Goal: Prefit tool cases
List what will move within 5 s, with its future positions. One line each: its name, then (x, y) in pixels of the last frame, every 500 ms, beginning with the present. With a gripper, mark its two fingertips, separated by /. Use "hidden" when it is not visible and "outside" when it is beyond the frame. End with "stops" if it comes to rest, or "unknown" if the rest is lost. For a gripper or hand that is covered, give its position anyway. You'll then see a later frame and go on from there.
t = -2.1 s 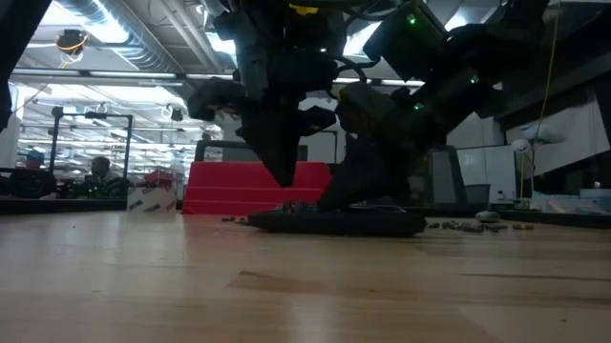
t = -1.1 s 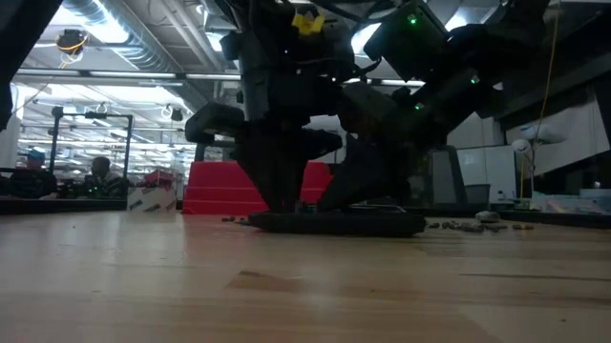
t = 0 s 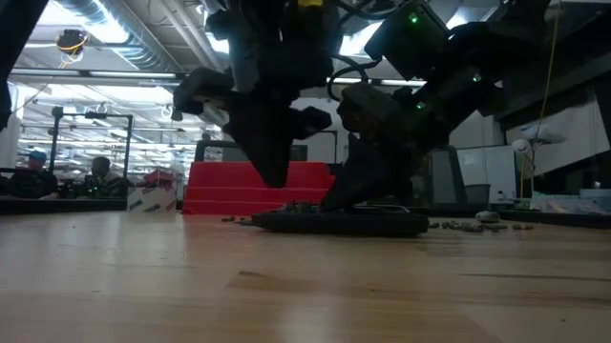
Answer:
black tool case: (340, 222) (340, 222) (343, 222) (345, 222) (348, 222) (355, 222) (368, 221) (382, 221) (382, 221) (378, 221) (369, 222)
small metal socket: (289, 207) hidden hidden hidden hidden (306, 206) (327, 206) (347, 205) (347, 205) (364, 206) (394, 207)
left gripper: (272, 187)/(282, 187) (268, 214)/(290, 212) (284, 215)/(294, 214) (282, 196)/(291, 195) (281, 176)/(287, 175) (280, 174)/(285, 171) (278, 196)/(283, 193) (276, 218)/(281, 214) (278, 225)/(285, 220) (293, 226)/(299, 220) (310, 231)/(315, 221)
right gripper: (321, 210)/(327, 212) (321, 210)/(327, 212) (322, 210)/(327, 212) (324, 210)/(330, 212) (326, 210)/(332, 212) (334, 192)/(341, 199) (351, 144)/(362, 164) (368, 97)/(382, 130) (360, 172)/(374, 172) (375, 189)/(389, 189) (402, 193)/(414, 194)

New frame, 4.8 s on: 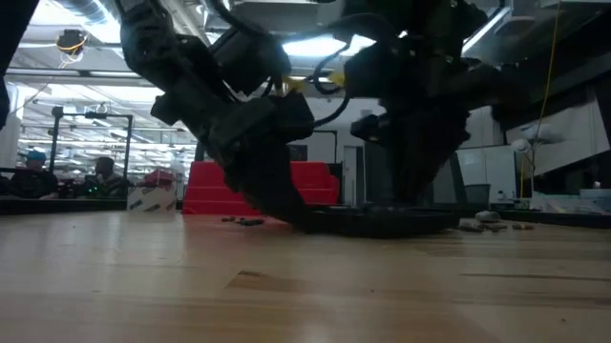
black tool case: (372, 222) (365, 222) stops
small metal socket: (390, 207) (400, 207) (400, 207) (400, 207) (403, 207) (406, 207) hidden (393, 199) (423, 198) (463, 204) (465, 226)
left gripper: (308, 231)/(314, 221) (311, 232)/(316, 222) (311, 232)/(316, 222) (311, 232)/(316, 222) (311, 232)/(316, 222) (310, 232)/(315, 222) (308, 193)/(313, 186) (329, 176)/(333, 169) (339, 182)/(344, 175) (336, 182)/(341, 174) (326, 169)/(330, 162)
right gripper: (397, 201)/(410, 202) (410, 180)/(421, 181) (413, 194)/(425, 195) (416, 209)/(428, 209) (406, 206)/(418, 208) (404, 209)/(416, 211) (403, 209)/(413, 210) (395, 199)/(403, 200) (421, 191)/(427, 193) (459, 191)/(465, 192) (434, 180)/(441, 181)

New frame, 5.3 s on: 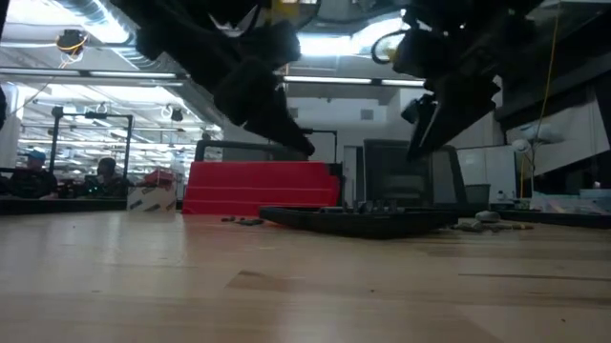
black tool case: (360, 221) (360, 221) (360, 221) (361, 220) (361, 220) (362, 220) (380, 220) (388, 220) stops
left gripper: (309, 156)/(314, 150) (308, 184)/(312, 178) (314, 182)/(318, 177) (331, 182)/(336, 175) (354, 200)/(359, 193) (359, 205)/(364, 199) (350, 206)/(356, 198) (330, 209)/(336, 202) (307, 213)/(313, 206) (296, 213)/(302, 208) (312, 207)/(316, 202)
right gripper: (407, 159)/(413, 160) (378, 189)/(389, 192) (384, 203)/(396, 205) (387, 213)/(398, 214) (383, 207)/(391, 208) (412, 180)/(418, 181) (447, 190)/(452, 191) (426, 194)/(433, 196) (387, 190)/(394, 192) (361, 192)/(369, 194) (362, 204)/(372, 206)

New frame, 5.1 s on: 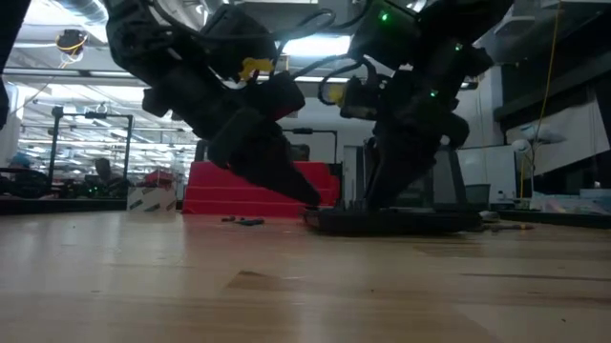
left gripper: (316, 206)/(320, 200) (330, 192)/(334, 186) (336, 178)/(341, 172) (323, 178)/(328, 172) (305, 180)/(310, 175) (296, 187)/(301, 182) (302, 198)/(306, 193) (313, 213)/(318, 208) (314, 213)/(318, 207) stops
right gripper: (363, 207)/(372, 210) (365, 206)/(372, 208) (390, 187)/(397, 188) (396, 171)/(403, 172) (377, 164)/(383, 166) (362, 172)/(368, 174) (354, 202)/(361, 205) (355, 203)/(363, 206) (354, 189)/(361, 191) (353, 174)/(359, 176) (419, 180)/(426, 182)

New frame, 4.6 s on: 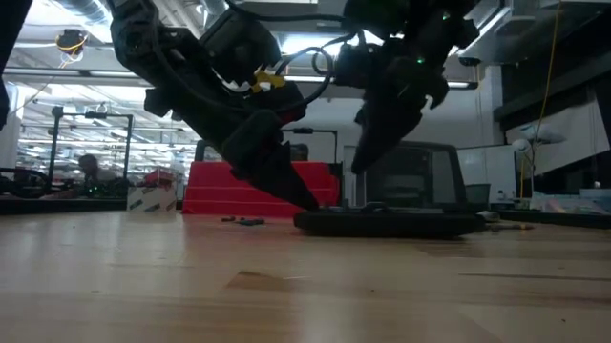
black tool case: (390, 223) (384, 223) (383, 223) (387, 223) (397, 223) (407, 223) (409, 223) (409, 223) (414, 224) stops
left gripper: (314, 212)/(319, 207) (313, 206)/(318, 201) (300, 177)/(305, 172) (292, 191)/(297, 186) (297, 229)/(303, 223) (317, 229)/(322, 223) stops
right gripper: (352, 171)/(359, 173) (428, 184)/(435, 185) (408, 161)/(414, 163) (367, 157)/(372, 160) (353, 179)/(359, 181) (381, 181)/(388, 183) (377, 174)/(385, 178) (384, 196)/(394, 198) (377, 200)/(390, 202) (368, 183)/(380, 185) (371, 206)/(385, 208)

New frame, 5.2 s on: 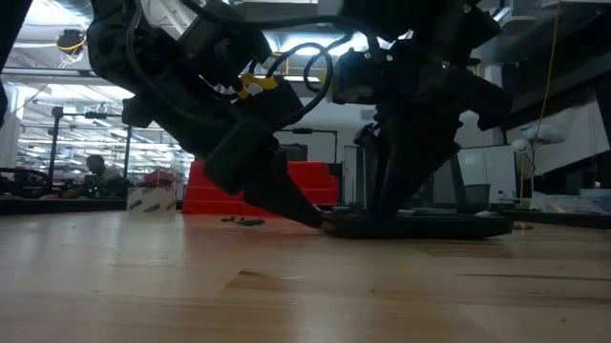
black tool case: (414, 224) (416, 223) (419, 222) (418, 221) (418, 221) (418, 221) (418, 221) (400, 221) (367, 220) (374, 221) (379, 221)
left gripper: (320, 229)/(325, 223) (316, 202)/(320, 196) (314, 198)/(319, 192) (312, 189)/(317, 183) (315, 171)/(320, 166) (308, 174)/(313, 168) (297, 185)/(302, 179) (272, 206)/(277, 202) (262, 222)/(268, 218) (277, 227)/(283, 221) (282, 216)/(289, 210)
right gripper: (371, 213)/(387, 215) (378, 208)/(390, 209) (396, 186)/(402, 187) (446, 178)/(453, 179) (474, 204)/(483, 205) (477, 197)/(485, 199) (482, 201)/(490, 202) (480, 219)/(491, 220) (455, 205)/(465, 206) (442, 172)/(450, 173) (434, 156)/(441, 158)

